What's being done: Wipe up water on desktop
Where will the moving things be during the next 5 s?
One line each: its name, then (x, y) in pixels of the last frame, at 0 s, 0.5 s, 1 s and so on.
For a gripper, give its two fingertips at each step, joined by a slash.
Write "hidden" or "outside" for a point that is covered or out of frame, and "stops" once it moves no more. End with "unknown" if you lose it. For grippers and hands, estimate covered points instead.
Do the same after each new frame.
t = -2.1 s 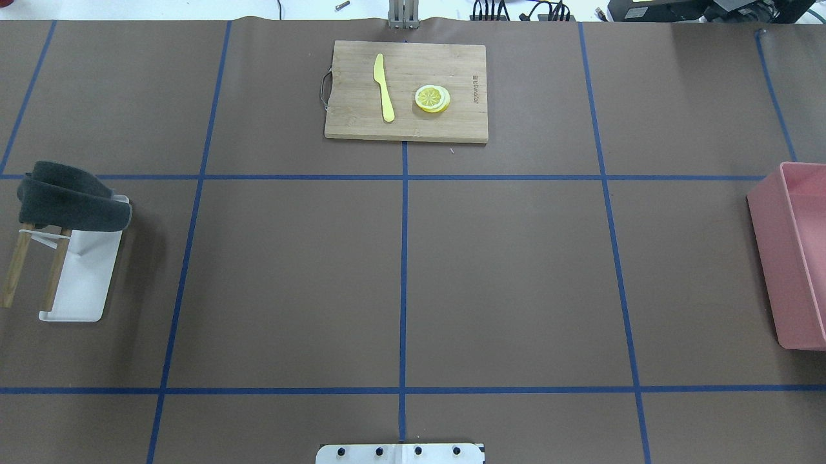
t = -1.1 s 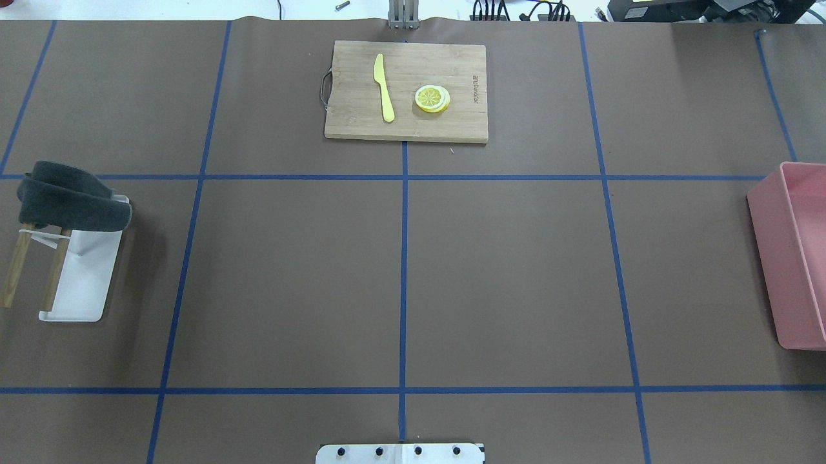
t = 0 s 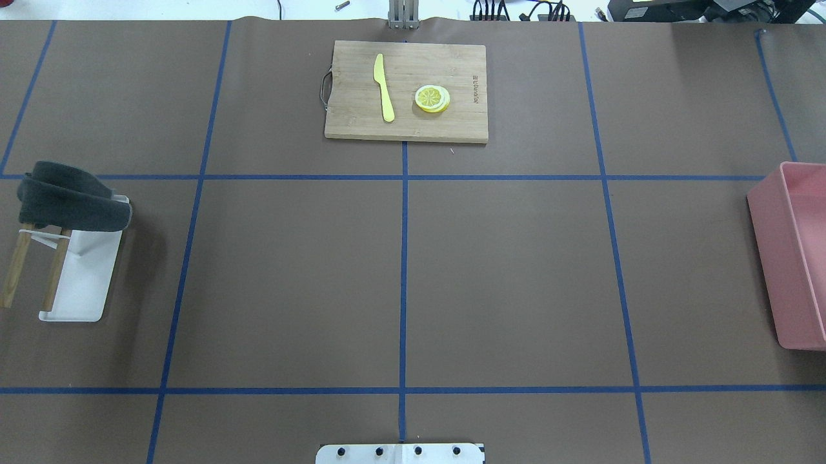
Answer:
robot's left gripper: outside outside outside outside outside outside outside/(14, 136) outside/(35, 154) (9, 176)/(46, 165) (31, 174)/(37, 172) (29, 179)/(30, 178)

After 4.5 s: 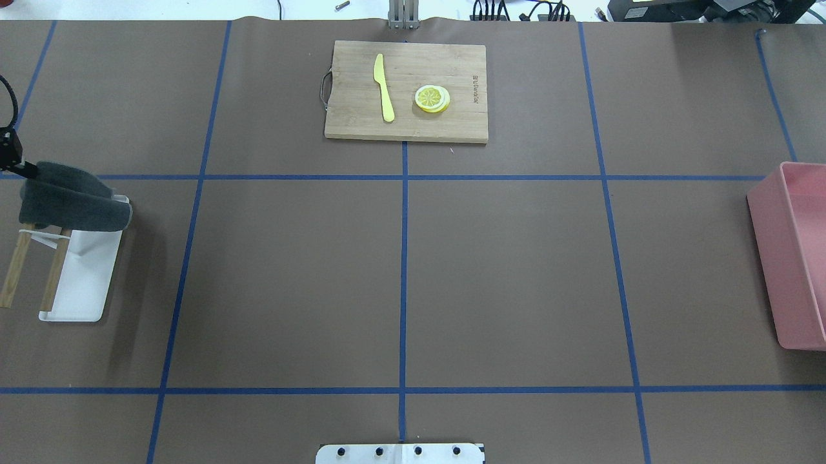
dark grey cloth: (70, 200) (69, 201) (69, 202) (68, 202) (68, 202) (68, 202) (68, 201) (65, 200) (50, 185) (62, 156) (116, 122)
robot's left gripper: (32, 174)/(35, 173) (28, 179)/(30, 179) (17, 185)/(43, 176) (18, 184)/(44, 175) (20, 184)/(44, 176) (24, 186)/(46, 179) (36, 186)/(39, 185) (34, 186)/(36, 185) (8, 163)/(10, 162) outside (46, 80)/(49, 78)

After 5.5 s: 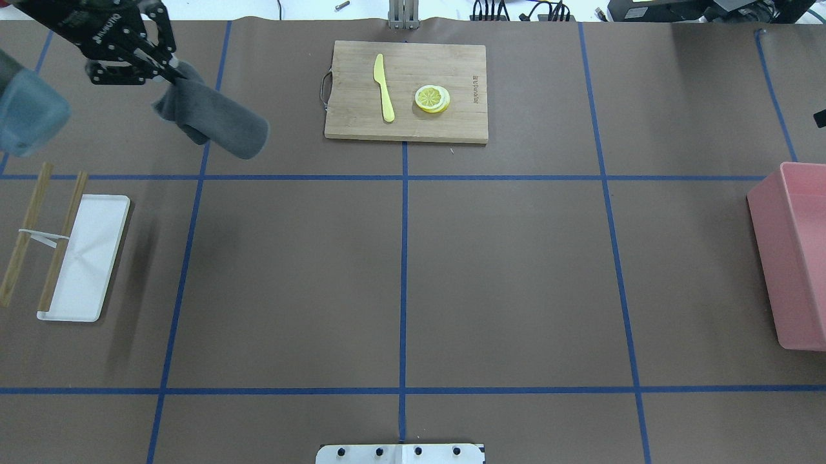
dark grey cloth: (212, 115) (298, 132) (359, 150) (409, 169) (452, 186) (455, 189) (458, 193) (460, 196) (455, 201) (496, 196) (590, 184)
robot's left gripper: (185, 85)/(188, 82) (280, 107)/(283, 104) (348, 123)/(351, 121) (411, 149)/(414, 146) (445, 158)/(447, 155) (451, 163)/(453, 161) (457, 165)/(460, 162) (456, 166)/(460, 162) (433, 159)/(467, 126) (376, 149)/(421, 108) (290, 135)/(338, 98)
robot's right gripper: (813, 120)/outside (691, 115)/(723, 95) (601, 134)/(630, 107) (499, 173)/(533, 142) (467, 201)/(502, 167) (458, 215)/(490, 180) (458, 214)/(482, 187) (467, 202)/(470, 199) (470, 200)/(470, 199) (506, 191)/(507, 190) (609, 171)/(610, 170)

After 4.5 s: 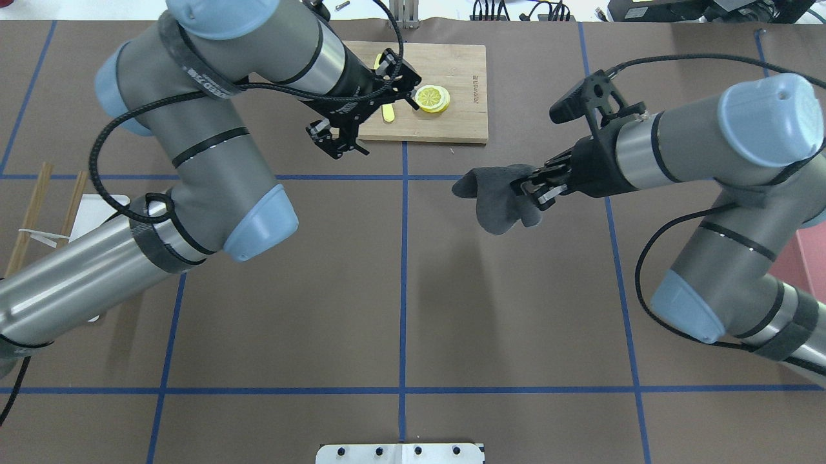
dark grey cloth: (499, 196) (600, 183) (670, 183) (697, 196) (651, 227) (605, 258) (554, 293) (522, 306) (525, 284) (542, 253) (570, 219)
robot's left gripper: (368, 148)/(413, 107) (281, 133)/(330, 96) (191, 116)/(241, 80) (132, 118)/(185, 86) (116, 120)/(170, 90) stops
robot's right gripper: (514, 189)/(515, 188) (619, 170)/(620, 170) (704, 169)/(705, 168) (711, 191)/(711, 190) (650, 224)/(651, 223) (592, 260)/(592, 259) (544, 294)/(545, 293) (495, 328)/(496, 327) (500, 303)/(501, 303) (534, 244)/(534, 244) (570, 203)/(570, 202)

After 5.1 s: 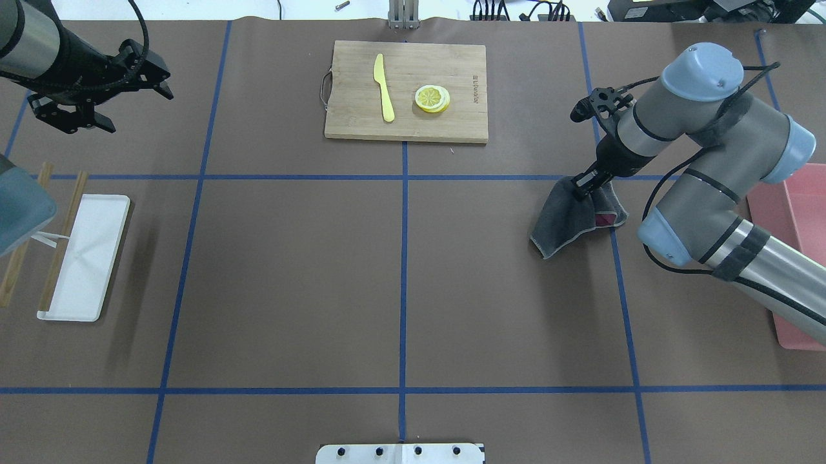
dark grey cloth: (576, 214) (573, 217) (550, 249) (524, 310) (518, 334) (553, 303) (583, 251) (594, 180) (666, 143) (745, 174) (814, 222)
robot's left gripper: (114, 125)/(167, 95) (113, 126)/(166, 97) (112, 126)/(165, 97) (110, 125)/(163, 95) (109, 124)/(162, 95) (111, 125)/(164, 96) (112, 125)/(164, 96) (111, 125)/(163, 96) (100, 113)/(154, 84) (98, 114)/(151, 85) (92, 121)/(145, 93)
robot's right gripper: (575, 198)/(576, 197) (572, 202)/(573, 202) (540, 250)/(541, 250) (512, 324)/(512, 323) (512, 347)/(513, 347) (562, 298)/(563, 298) (604, 235)/(605, 235) (610, 169)/(611, 168) (686, 115)/(687, 115) (805, 152)/(806, 152) outside

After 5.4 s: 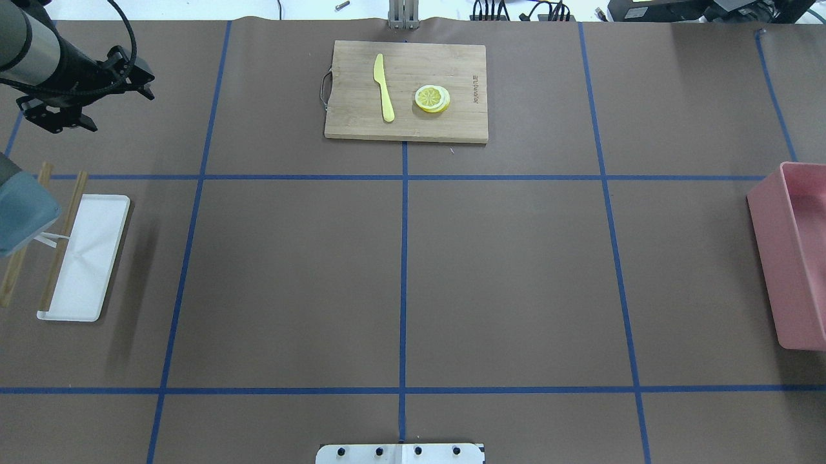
robot's left gripper: (95, 124)/(147, 95) (96, 125)/(148, 97) (96, 126)/(149, 98) (78, 121)/(134, 95) outside/(23, 81) outside outside outside outside stops

